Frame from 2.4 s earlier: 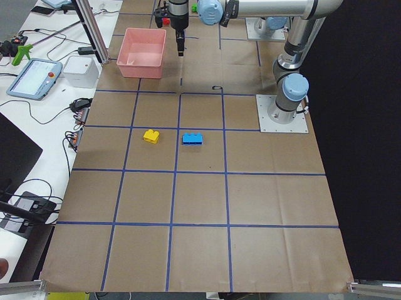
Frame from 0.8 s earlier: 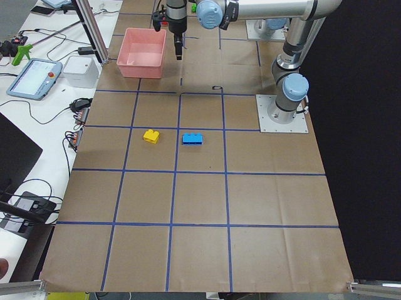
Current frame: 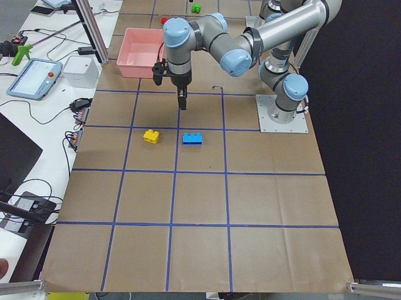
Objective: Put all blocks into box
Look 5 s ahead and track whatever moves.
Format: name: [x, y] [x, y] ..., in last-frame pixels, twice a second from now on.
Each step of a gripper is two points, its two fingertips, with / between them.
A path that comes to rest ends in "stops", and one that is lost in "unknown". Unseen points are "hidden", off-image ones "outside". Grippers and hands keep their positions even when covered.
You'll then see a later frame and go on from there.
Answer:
blue block: [192, 139] [192, 139] [192, 139] [192, 139] [192, 139] [193, 138] [194, 136] [188, 126] [178, 113] [159, 91] [145, 75]
green block: [196, 8] [196, 8] [196, 8] [196, 8] [196, 8] [196, 8] [196, 8] hidden hidden [152, 9] [148, 33]
robot's left gripper: [184, 110]/[185, 93] [188, 120]/[185, 104] [184, 131]/[182, 115] [181, 140]/[179, 125] [187, 143]/[186, 128] [189, 143]/[189, 129] [190, 142]/[190, 131] [187, 139]/[187, 129] [174, 120]/[175, 109] [154, 97]/[154, 86] [138, 82]/[137, 72]
robot's right gripper: [192, 3]/outside outside [198, 5]/outside [200, 7]/outside [197, 9]/[197, 2] [196, 12]/[196, 5] [196, 13]/[197, 6] [194, 9]/[195, 4] outside [159, 14]/[154, 8] [140, 40]/[133, 34]

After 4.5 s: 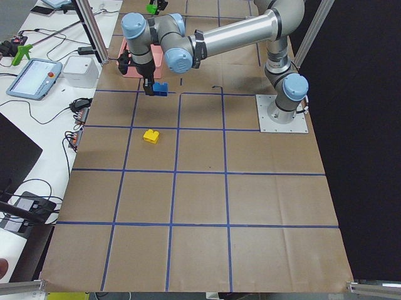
blue block: [157, 89] [145, 74] [132, 59] [137, 52] [142, 47] hidden hidden hidden hidden hidden hidden
green block: [152, 9] [147, 35] [142, 61] [142, 61] [142, 61] [142, 61] [142, 61] [142, 61] hidden [142, 61] [142, 61]
robot's left gripper: [152, 95]/[153, 85] [136, 81]/[136, 71] [128, 66]/[126, 57] [136, 50]/[133, 43] [138, 54]/[136, 46] [134, 51]/[133, 39] [128, 51]/[128, 38] [124, 76]/[128, 63] [124, 109]/[135, 95] [131, 129]/[143, 115] [139, 137]/[149, 125]
robot's right gripper: [157, 16]/[151, 10] [139, 41]/[133, 35] [145, 44]/[135, 36] [157, 19]/[149, 12] [174, 9]/[172, 2] [172, 18]/[172, 12] [168, 24]/[168, 17] stops

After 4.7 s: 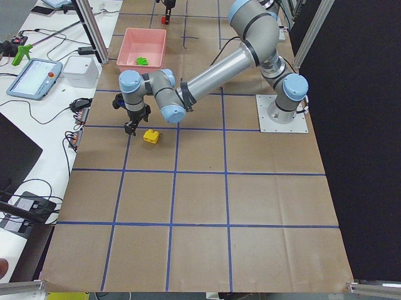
yellow block: [151, 136] [151, 136] [151, 137] [150, 133] [146, 123] [142, 112] [133, 86] [133, 71] [135, 57] [133, 55] [129, 61]
red block: [165, 20] hidden hidden hidden hidden hidden hidden hidden [151, 51] stops
robot's left gripper: [134, 134]/[145, 121] [142, 139]/[152, 126] [145, 142]/[154, 129] [147, 142]/[154, 132] [144, 135]/[149, 126] [139, 118]/[144, 108] [131, 95]/[133, 84] [127, 67]/[126, 58] [133, 54]/[132, 46] [137, 62]/[135, 55] [133, 54]/[132, 42]
robot's right gripper: [167, 26]/[168, 23] [166, 18]/[166, 15] outside outside [147, 7]/[145, 3] [143, 32]/[139, 26] [144, 30]/[136, 19] [162, 3]/outside outside [221, 1]/outside outside

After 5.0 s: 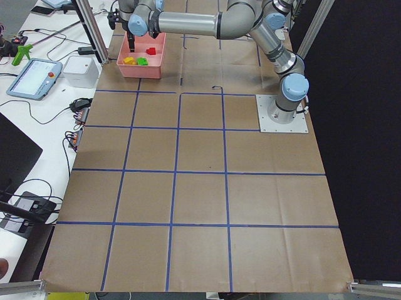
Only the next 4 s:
robot's left gripper: [133, 53]/[132, 41] [142, 54]/[142, 41] [163, 60]/[165, 47] [177, 60]/[178, 47] [182, 60]/[183, 48] stops

